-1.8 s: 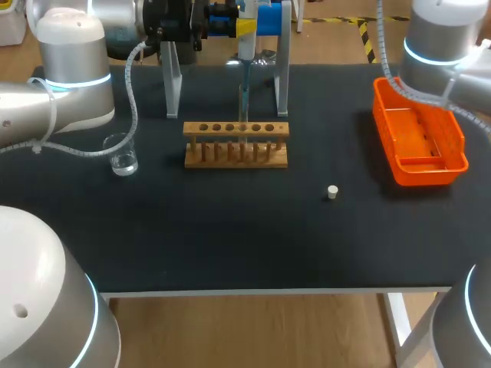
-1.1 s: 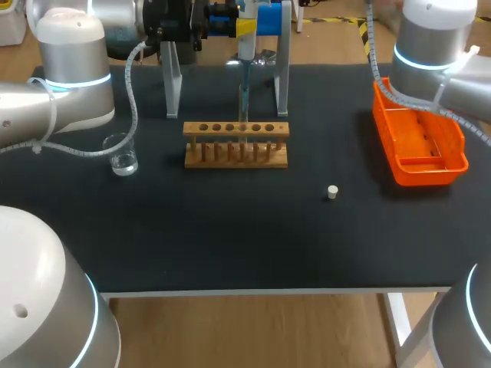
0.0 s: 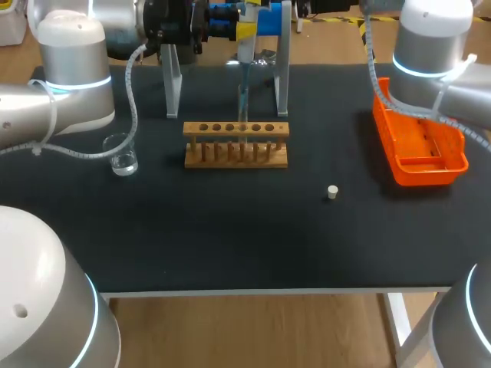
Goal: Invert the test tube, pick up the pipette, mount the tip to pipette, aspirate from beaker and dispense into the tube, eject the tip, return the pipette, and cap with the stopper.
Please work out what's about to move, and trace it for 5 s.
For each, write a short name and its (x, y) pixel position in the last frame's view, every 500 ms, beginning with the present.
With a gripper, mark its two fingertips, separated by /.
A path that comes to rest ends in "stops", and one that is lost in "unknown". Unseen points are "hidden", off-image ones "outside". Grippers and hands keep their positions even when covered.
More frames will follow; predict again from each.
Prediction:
robot's right gripper: outside outside outside (297, 18)/outside (300, 80)/(297, 49) (268, 103)/(263, 74) (248, 113)/(244, 86) (237, 122)/(234, 94) (232, 122)/(232, 95) (229, 126)/(230, 98) (227, 127)/(228, 99)

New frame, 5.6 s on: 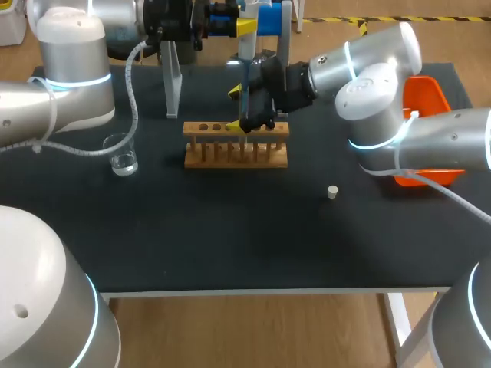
white and blue pipette: (247, 32) (250, 27) (252, 23) (254, 19) (255, 14) (255, 7) (238, 8) (229, 45) (234, 73) (239, 84) (243, 93)
translucent blue pipette tip: (245, 101) (245, 97) (246, 94) (246, 90) (246, 86) (245, 79) (226, 81) (220, 114) (228, 139) (235, 149) (240, 157)
robot's left gripper: (258, 13)/(257, 21) (261, 8)/(261, 16) (264, 4)/(263, 12) outside/(266, 8) outside/(268, 3) outside outside (236, 26)/(238, 35) (248, 54)/(250, 63) (254, 69)/(256, 78) (251, 72)/(253, 81)

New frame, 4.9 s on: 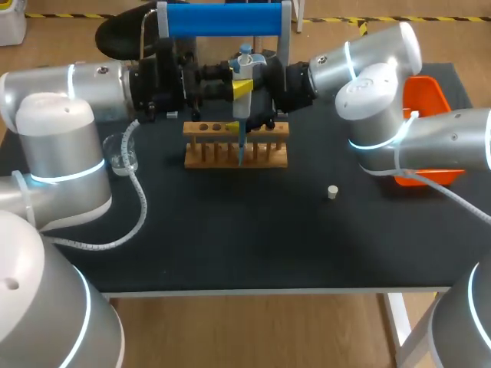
robot's right gripper: (226, 127)/(227, 99) (246, 124)/(248, 96) (278, 127)/(279, 97) (287, 124)/(283, 95) (259, 116)/(256, 94) (246, 106)/(244, 87) (239, 105)/(237, 90) (234, 106)/(232, 91) (229, 105)/(228, 92) (228, 101)/(227, 93) (230, 101)/(229, 93)

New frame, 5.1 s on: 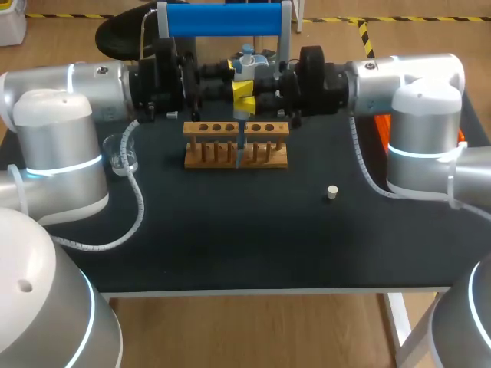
white and blue pipette: (244, 94) (258, 97) (301, 88) (329, 83) (352, 74) (400, 55) (457, 48) (462, 48) stops
translucent blue pipette tip: (239, 159) (253, 161) (292, 153) (315, 149) (334, 141) (377, 124) (429, 113) (434, 112) stops
robot's left gripper: (251, 71)/(253, 81) (248, 60)/(255, 93) stops
robot's right gripper: (230, 102)/(229, 93) (244, 106)/(242, 97) (287, 99)/(284, 90) (317, 93)/(313, 84) (320, 92)/(316, 83) (388, 67)/(384, 58) (446, 58)/(441, 49) (453, 56)/(449, 48) stops

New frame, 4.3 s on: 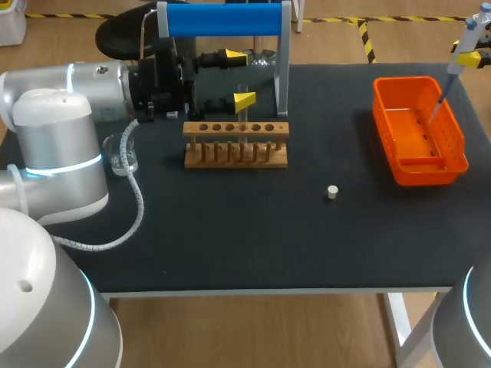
robot's left gripper: (248, 60)/(255, 93) (248, 60)/(255, 93) (251, 57)/(259, 89) (299, 30)/(310, 61) (357, 11)/(368, 41) (377, 8)/(389, 37) (377, 8)/(389, 38) outside/(414, 28) outside/(441, 15) (438, 4)/(438, 5) (456, 5)/(456, 5)

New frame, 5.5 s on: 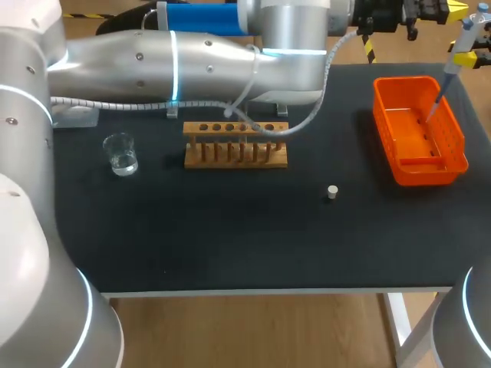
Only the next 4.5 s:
translucent blue pipette tip: (432, 113) (432, 113) (432, 113) (432, 114) (431, 115) (427, 132) (422, 143) (416, 137) (413, 134) (413, 134)
robot's left gripper: (471, 7)/(471, 7) (475, 8)/(475, 8) (476, 9)/(476, 9) (478, 13)/(478, 13) (476, 16)/(476, 16) (476, 19)/(476, 19) (475, 20)/(475, 20) (479, 9)/(479, 9) outside/(466, 9) outside/(418, 17)

